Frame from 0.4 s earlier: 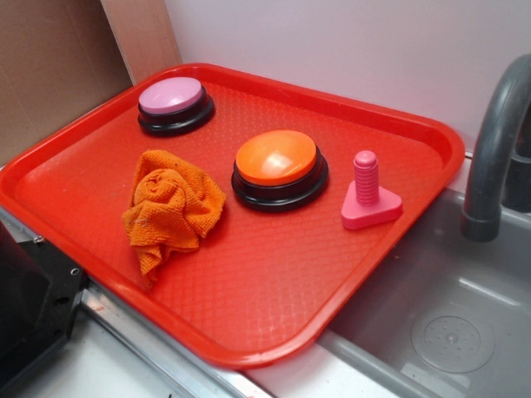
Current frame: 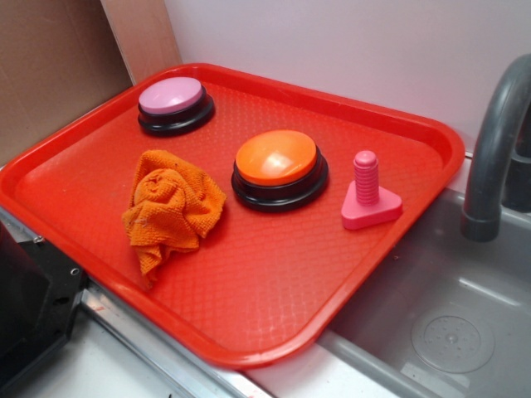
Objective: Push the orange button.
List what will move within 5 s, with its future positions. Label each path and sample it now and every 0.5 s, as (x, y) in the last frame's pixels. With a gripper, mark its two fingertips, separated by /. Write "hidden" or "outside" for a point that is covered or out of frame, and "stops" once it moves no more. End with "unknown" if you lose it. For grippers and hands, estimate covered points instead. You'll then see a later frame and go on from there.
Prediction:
robot's right gripper: outside (149, 51)/(175, 71) (232, 84)/(271, 110) (272, 121)/(313, 151) (263, 137)/(303, 164) (261, 142)/(303, 170) (265, 135)/(302, 164) (254, 116)/(292, 143) (261, 139)/(298, 165) (248, 145)/(286, 172) (233, 66)/(267, 93)

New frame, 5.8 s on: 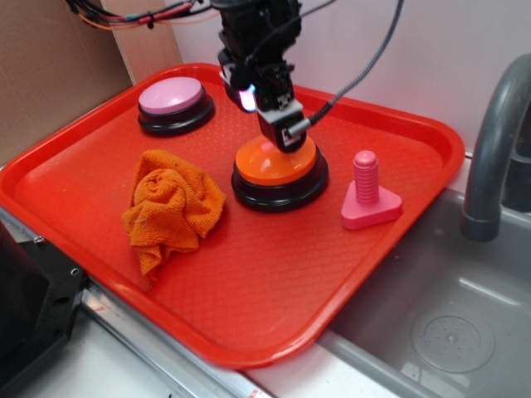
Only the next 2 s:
robot's right gripper: (262, 112)/(294, 141) (269, 134)/(302, 162) (255, 122)/(289, 150) (237, 87)/(274, 113) (230, 72)/(268, 96)

